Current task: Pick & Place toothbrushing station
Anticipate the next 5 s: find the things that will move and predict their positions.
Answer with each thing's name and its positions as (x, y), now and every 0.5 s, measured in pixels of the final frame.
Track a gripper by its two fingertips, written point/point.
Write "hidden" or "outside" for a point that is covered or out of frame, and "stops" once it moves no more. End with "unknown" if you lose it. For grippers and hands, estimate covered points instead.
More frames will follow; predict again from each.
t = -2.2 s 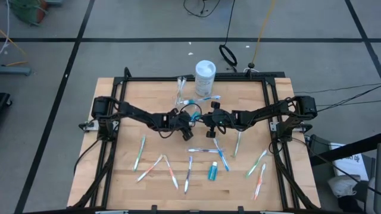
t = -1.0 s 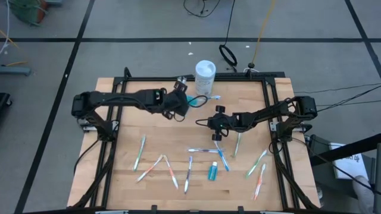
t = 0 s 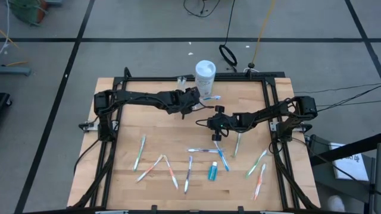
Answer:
robot's left gripper: (189, 89)/(182, 91) (193, 88)/(188, 94) (178, 95)/(177, 100) (181, 98)/(181, 99) (182, 96)/(182, 96) (181, 96)/(181, 96) (187, 95)/(187, 95) (189, 95)/(189, 95) (171, 92)/(171, 93) (167, 99)/(167, 100) (175, 100)/(176, 105)
robot's right gripper: (207, 122)/(207, 122) (207, 122)/(207, 122) (208, 122)/(208, 122) (208, 122)/(208, 122) (208, 122)/(208, 122) (208, 122)/(208, 122) (207, 122)/(207, 122) (205, 122)/(205, 122) (200, 149)/(200, 148) (213, 173)/(209, 169) (214, 167)/(211, 163)

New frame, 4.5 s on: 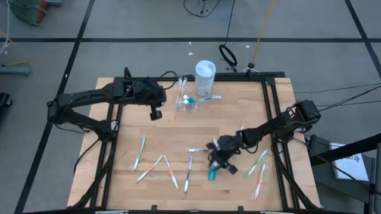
small blue mouthwash bottle: (213, 171) (212, 171) (213, 173) (214, 177) (213, 178) (212, 183) (212, 185) (211, 182) (206, 162) (201, 142) (198, 132)
robot's left gripper: (166, 99)/(166, 100) (175, 100)/(176, 104) (178, 100)/(179, 108) (180, 107)/(180, 115) (180, 107)/(180, 116) (180, 107)/(180, 116) (180, 107)/(180, 116) (180, 107)/(180, 116) (182, 110)/(182, 118) (192, 118)/(193, 126) (202, 125)/(202, 132)
robot's right gripper: (212, 172)/(208, 168) (214, 168)/(211, 164) (215, 170)/(212, 166) (215, 172)/(212, 168) (216, 168)/(213, 164) (218, 178)/(214, 171) (218, 182)/(213, 176) (217, 182)/(213, 178) (213, 171)/(211, 168) (203, 129)/(201, 128) (204, 128)/(202, 127)

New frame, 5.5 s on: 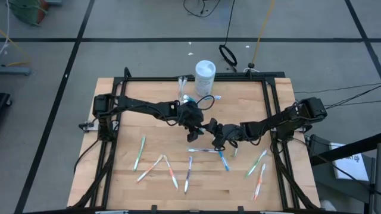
small blue mouthwash bottle: (197, 131) (197, 130) hidden hidden (192, 102) stops
robot's left gripper: (203, 128)/(203, 134) (202, 127)/(203, 131) (196, 107)/(197, 110) (199, 88)/(201, 91) (197, 89)/(199, 92) (194, 86)/(199, 90) (194, 89)/(199, 94) (166, 97)/(170, 104) (144, 128)/(148, 133) (138, 143)/(143, 147) (145, 141)/(147, 143)
robot's right gripper: (204, 128)/(202, 127) (204, 128)/(203, 125) (207, 116)/(207, 113) (209, 111)/(209, 109) (209, 111)/(209, 109) (207, 115)/(207, 112) (207, 114)/(207, 111) (198, 128)/(198, 124) (199, 127)/(198, 123) (199, 127)/(198, 123) (201, 125)/(201, 121)

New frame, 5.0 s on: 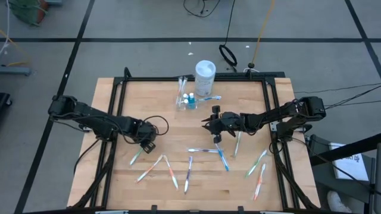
green and white toothbrush: (141, 151) (168, 138) (186, 119) (187, 118) (187, 118) (186, 117) (195, 108) (197, 98) (197, 95) (198, 96) (201, 96)
robot's left gripper: (145, 141)/(147, 143) (174, 133)/(174, 134) (188, 118)/(188, 118) (188, 116)/(188, 116) (188, 117)/(188, 117) (187, 117)/(187, 117) (186, 114)/(186, 116) stops
robot's right gripper: (201, 125)/(201, 121) (201, 127)/(201, 123) (197, 127)/(197, 123) (188, 120)/(188, 116) (185, 118)/(185, 117) (187, 116)/(187, 115) (196, 108)/(197, 107) (198, 93)/(198, 92) (197, 93)/(198, 92) (198, 89)/(198, 88) (201, 90)/(202, 90)

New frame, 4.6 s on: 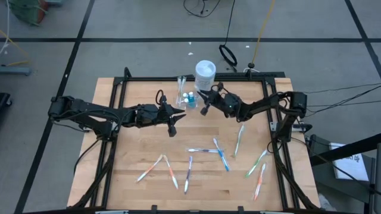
small blue mouthwash bottle: (186, 98) (186, 98) (186, 98) (187, 100) (187, 103) (188, 106) stops
green and white toothbrush: (198, 96) (202, 96) (203, 97) stops
pale white toothbrush: (179, 92) (179, 92) (179, 92) (179, 94) (179, 98) (180, 102) stops
pale white toothbrush: (182, 91) (182, 91) (182, 91) (182, 93) (182, 97) (182, 101) stops
robot's right gripper: (198, 91)/(199, 90) (201, 90)/(202, 89) (198, 93)/(201, 89) (211, 95)/(214, 89) (218, 101)/(221, 96) (220, 97)/(223, 91) (224, 99)/(228, 93) (221, 98)/(225, 93) (211, 94)/(214, 89) (215, 94)/(219, 89) (216, 101)/(220, 95)

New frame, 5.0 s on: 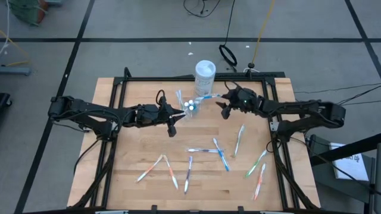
green and white toothbrush: (206, 97) (205, 98) (205, 99) (201, 101) (199, 103) (196, 104) (196, 104) (198, 103) stops
blue and white toothbrush: (209, 96) (208, 97) (208, 97) (203, 100) (200, 102) (197, 102) (198, 102) (200, 102) stops
orange and white toothbrush: (150, 169) (150, 169) (150, 169) (150, 169) (150, 169) (150, 169) (150, 169) (150, 169) (150, 166) (150, 162) (150, 158)
robot's left gripper: (184, 112)/(185, 115) (184, 112)/(185, 115) (184, 112)/(185, 115) (184, 111)/(185, 115) (184, 111)/(185, 115) (184, 112)/(185, 116) (174, 121)/(175, 124) (166, 143)/(166, 146) (155, 155)/(156, 158) (156, 161)/(157, 163) (160, 154)/(160, 155)
robot's right gripper: (216, 101)/(220, 95) (210, 100)/(214, 93) (209, 95)/(211, 92) (208, 93)/(208, 93) (197, 93)/(197, 93) (195, 95)/(195, 94) (194, 97)/(196, 92) (202, 95)/(205, 88) (209, 111)/(211, 104) stops

